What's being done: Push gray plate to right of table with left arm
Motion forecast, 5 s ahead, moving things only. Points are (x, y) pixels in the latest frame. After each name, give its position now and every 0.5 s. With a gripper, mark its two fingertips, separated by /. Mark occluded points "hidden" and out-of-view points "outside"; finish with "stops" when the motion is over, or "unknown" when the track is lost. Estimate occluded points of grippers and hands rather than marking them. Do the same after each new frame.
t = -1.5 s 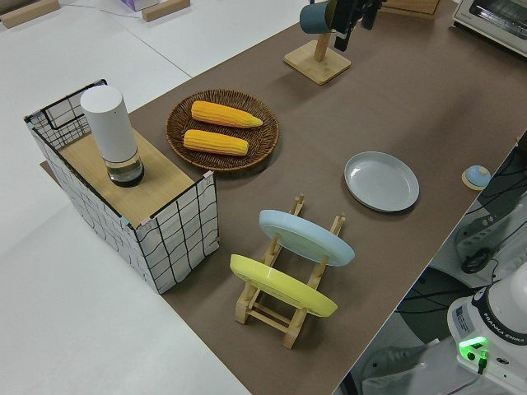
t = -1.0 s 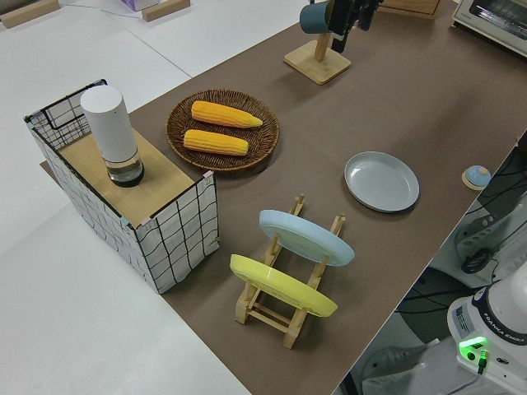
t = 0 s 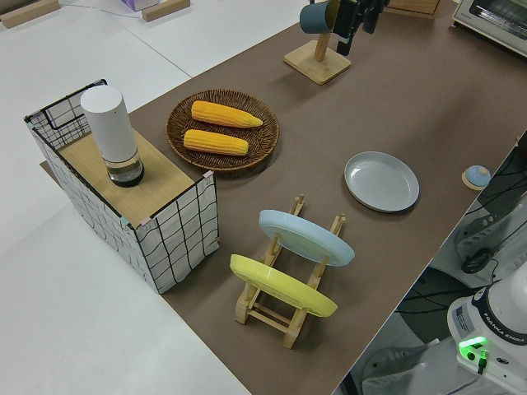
black robot gripper: (343, 54)/(369, 33) (359, 75)/(384, 53) (373, 96)/(397, 73) (370, 120)/(393, 97) (367, 140)/(390, 116) (365, 158)/(387, 134) (363, 176)/(384, 152) (356, 190)/(378, 166) (349, 203)/(371, 179) (350, 208)/(371, 183) (350, 209)/(371, 185)

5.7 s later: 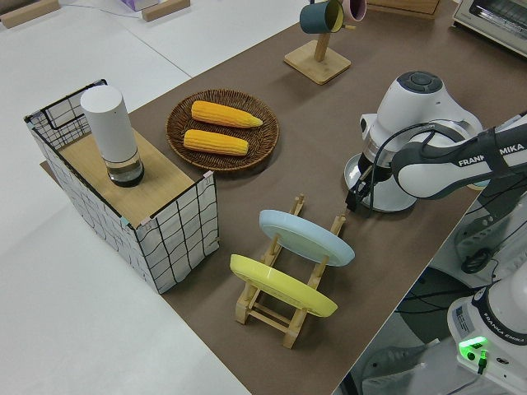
gray plate: (381, 182) (380, 181) (380, 176) (383, 170) (390, 160) (399, 149) (410, 136) (421, 123) (433, 112) (444, 101) (453, 94)
black robot gripper: (352, 210)/(371, 188) (355, 202)/(360, 195) (358, 198)/(362, 192) (362, 192)/(367, 187) (370, 182)/(375, 177) (380, 170)/(384, 165) (392, 156)/(396, 151) (404, 141)/(408, 136) (416, 130)/(420, 125) (430, 119)/(433, 115) (440, 111)/(443, 106)

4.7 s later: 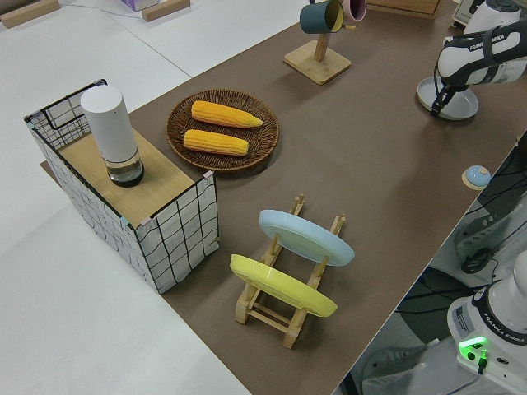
gray plate: (448, 98) (455, 91) (462, 86) stops
black robot gripper: (434, 115)/(437, 111) (443, 108)/(446, 104) (450, 102)/(454, 97) (448, 104)/(457, 93) (447, 106)/(460, 89) (439, 102)/(454, 85) (428, 97)/(444, 80) (411, 94)/(432, 77) (395, 90)/(420, 73) (378, 90)/(407, 72) (359, 105)/(394, 83)

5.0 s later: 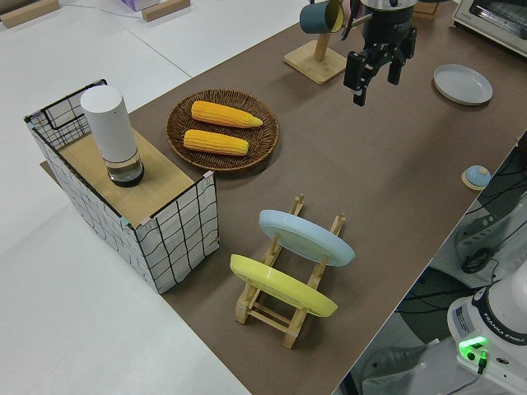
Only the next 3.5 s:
black robot gripper: (359, 105)/(394, 83) (354, 86)/(390, 66) (350, 68)/(387, 49) (350, 62)/(386, 43) (348, 63)/(383, 44) (344, 67)/(377, 47) (344, 69)/(373, 47) (344, 70)/(371, 47)

